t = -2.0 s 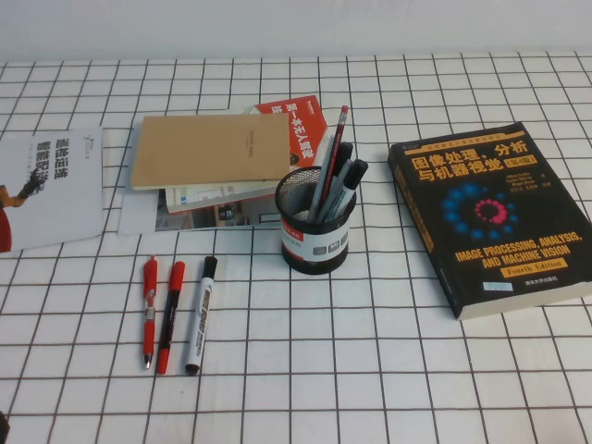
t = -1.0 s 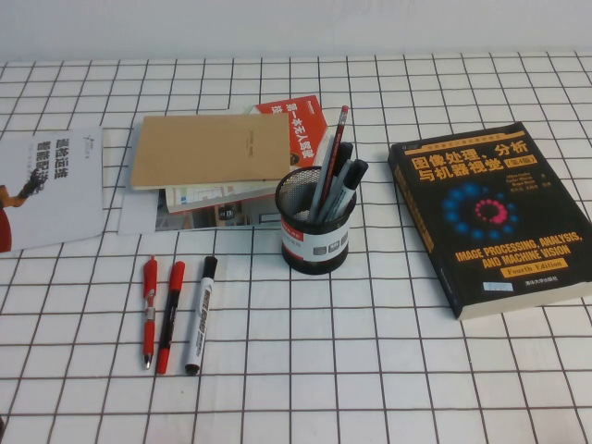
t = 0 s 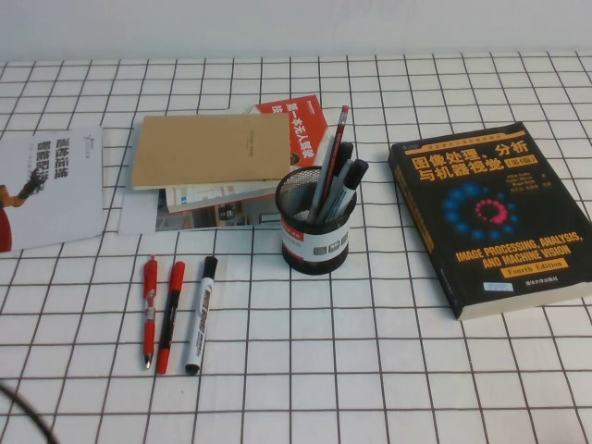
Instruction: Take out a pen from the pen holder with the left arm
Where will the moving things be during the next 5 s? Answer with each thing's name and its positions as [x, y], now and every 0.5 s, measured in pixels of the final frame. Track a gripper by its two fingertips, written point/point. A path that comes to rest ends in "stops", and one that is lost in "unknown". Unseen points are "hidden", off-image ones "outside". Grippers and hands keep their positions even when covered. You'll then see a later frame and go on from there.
red and black pencil: [327, 176] [327, 176] [327, 176] [327, 176] [321, 145] [311, 94] [300, 43] [253, 87] [181, 196] [131, 287] [165, 304]
black robot gripper: outside [185, 201]/[191, 144] [259, 162]/[274, 124] [340, 150]/[352, 118] outside outside outside outside outside [147, 194]/[161, 195] [172, 218]/[192, 217]

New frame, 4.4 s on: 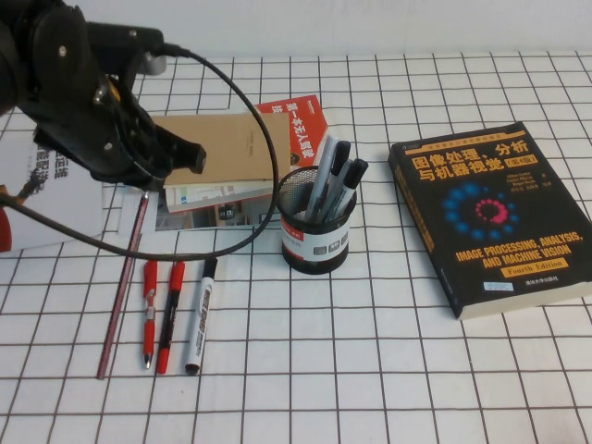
red and black pencil: [124, 283] [158, 300] [192, 318] [226, 335] stops
black robot gripper: [142, 189]/[154, 191] [167, 213]/[186, 213] [191, 237]/[217, 235] [216, 261]/[248, 257] [144, 220]/[185, 212] [67, 285]/[116, 268] [18, 442]/[61, 383] outside outside outside outside

